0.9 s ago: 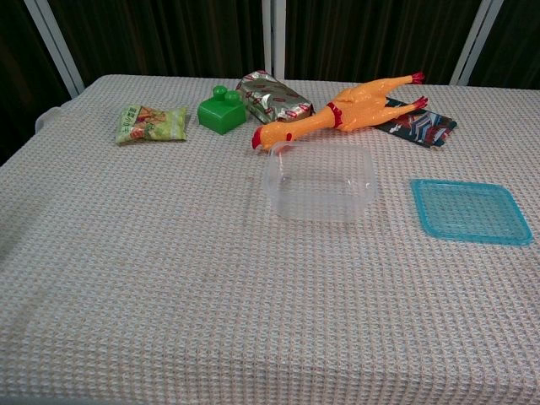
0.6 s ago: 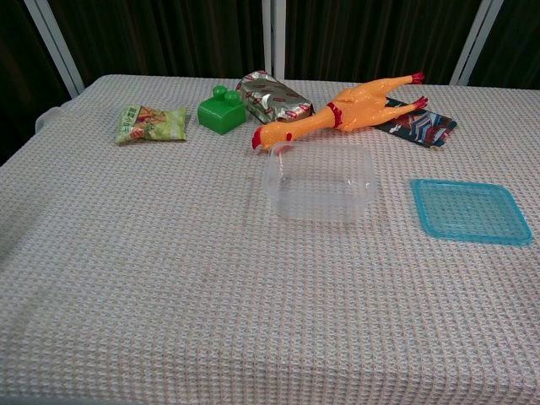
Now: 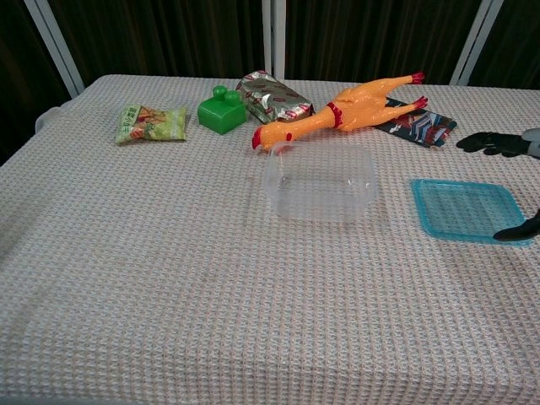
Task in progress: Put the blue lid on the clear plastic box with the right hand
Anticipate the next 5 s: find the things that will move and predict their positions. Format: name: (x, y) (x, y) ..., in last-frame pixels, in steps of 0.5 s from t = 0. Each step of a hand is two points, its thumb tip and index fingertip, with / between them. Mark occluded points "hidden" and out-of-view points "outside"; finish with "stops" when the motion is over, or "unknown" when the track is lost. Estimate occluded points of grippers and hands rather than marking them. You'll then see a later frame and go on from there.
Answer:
blue plastic lid: (470, 211) (470, 211) (472, 209) (441, 161) (379, 147) (322, 159) (323, 167) (318, 168) stops
right robot hand: (494, 237)/(457, 145) (468, 244)/(437, 164) (468, 241)/(440, 160) (440, 194)/(408, 108) (372, 178)/(349, 96) (309, 190)/(298, 109) (310, 198)/(301, 119) (304, 198)/(297, 121) (301, 200)/(293, 123) (306, 200)/(289, 117) (311, 204)/(278, 112)

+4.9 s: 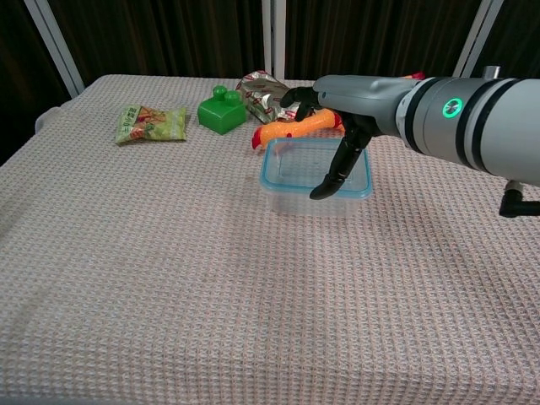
right robot hand: (310, 197)/(282, 105) (311, 236)/(263, 139) (310, 254)/(256, 157) (316, 241)/(267, 143) (337, 220)/(298, 125) (358, 204)/(329, 118) (353, 210)/(325, 124) (351, 200)/(320, 109) (356, 180)/(320, 78) (305, 204)/(269, 118) (302, 211)/(268, 126)

